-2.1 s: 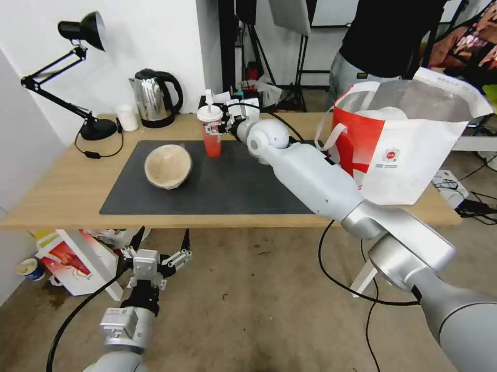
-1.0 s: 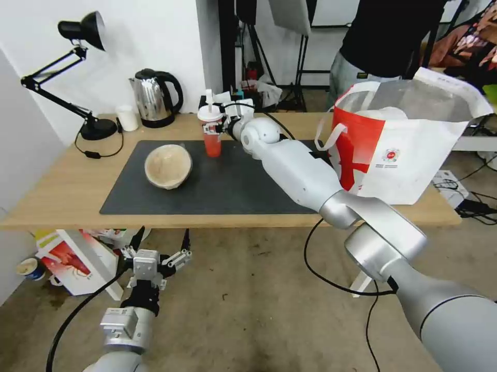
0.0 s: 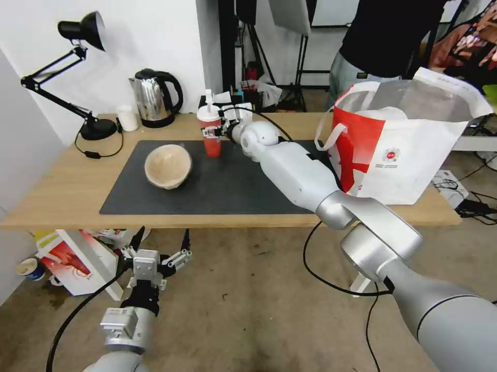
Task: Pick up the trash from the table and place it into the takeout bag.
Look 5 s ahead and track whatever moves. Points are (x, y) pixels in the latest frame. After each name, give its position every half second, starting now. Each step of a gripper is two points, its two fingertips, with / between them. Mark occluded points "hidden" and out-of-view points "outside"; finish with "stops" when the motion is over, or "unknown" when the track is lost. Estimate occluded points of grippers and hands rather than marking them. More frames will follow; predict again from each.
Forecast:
red drink cup with white lid and straw: (211, 130) (212, 130) (213, 129) (214, 121) (228, 104) (233, 95) (247, 84) (297, 61) (342, 43) (369, 43) (397, 43)
right gripper: (197, 131)/(212, 116) (202, 130)/(215, 118) (210, 129)/(217, 121) (212, 119)/(220, 112) (228, 104)/(236, 95) (232, 94)/(243, 85) (244, 82)/(259, 72) (294, 59)/(311, 51) (339, 41)/(359, 33) (367, 41)/(385, 34) (395, 42)/(411, 35)

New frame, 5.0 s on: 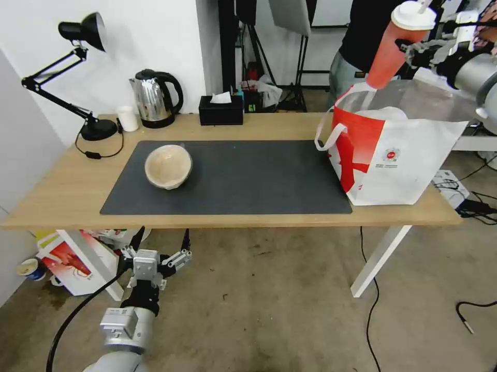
red drink cup with white lid and straw: (397, 43) (429, 47) (449, 50) (449, 63) (441, 71) (434, 76) hidden hidden hidden hidden hidden
right gripper: (395, 42)/(411, 35) (427, 47)/(442, 39) (447, 50)/(461, 42) (447, 63)/(461, 54) (438, 71)/(452, 62) (432, 74)/(449, 62) (424, 75)/(450, 57) (423, 71)/(454, 51) (424, 54)/(453, 36) (405, 55)/(439, 38) (374, 71)/(417, 56)

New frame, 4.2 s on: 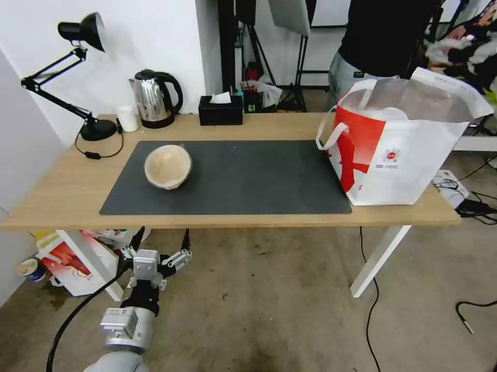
right gripper: (423, 45)/(452, 28) (393, 61)/(430, 45) (362, 77)/(408, 63) (332, 93)/(387, 81) (313, 151)/(363, 138) (314, 188)/(362, 180) (325, 203)/(373, 203) (330, 215)/(377, 219) (329, 223)/(375, 226) (327, 227)/(373, 227) (327, 228)/(373, 228)

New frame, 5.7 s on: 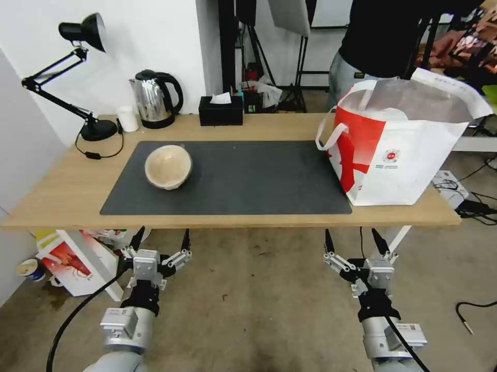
left gripper: (144, 226)/(187, 229) (144, 226)/(187, 229) (142, 225)/(185, 226) (139, 223)/(183, 222) (134, 220)/(178, 216) (127, 208)/(165, 192) (137, 208)/(165, 187) (135, 205)/(152, 173) (125, 191)/(138, 156) (117, 183)/(129, 149) (111, 177)/(121, 144)

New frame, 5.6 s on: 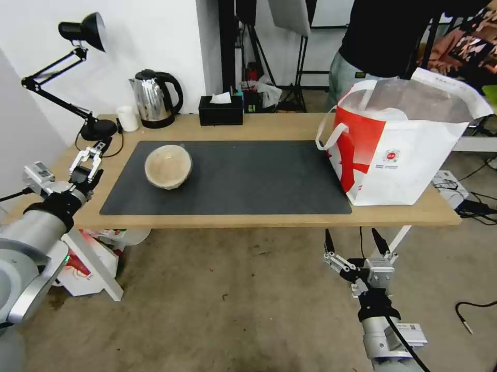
left gripper: (102, 170)/(111, 138) (100, 174)/(111, 142) (103, 178)/(114, 147) (104, 183)/(116, 152) (105, 187)/(118, 158) (112, 186)/(125, 158) (121, 183)/(134, 155) (128, 183)/(142, 156) (135, 185)/(149, 160) (141, 184)/(154, 158) (146, 183)/(159, 159)

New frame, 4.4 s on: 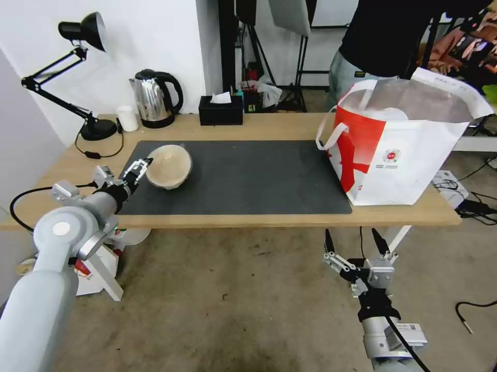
beige disposable bowl: (168, 167) (168, 167) (168, 167) (168, 167) (168, 167) (170, 166) (176, 163) (180, 161) (181, 147) (185, 116) (215, 78)
left gripper: (140, 184)/(153, 158) (145, 183)/(158, 159) (149, 183)/(162, 160) (151, 184)/(165, 160) (154, 184)/(167, 160) (157, 183)/(169, 162) (161, 176)/(167, 167) (162, 170)/(164, 168) (162, 157)/(163, 155) (163, 128)/(164, 125) (189, 90)/(190, 87)

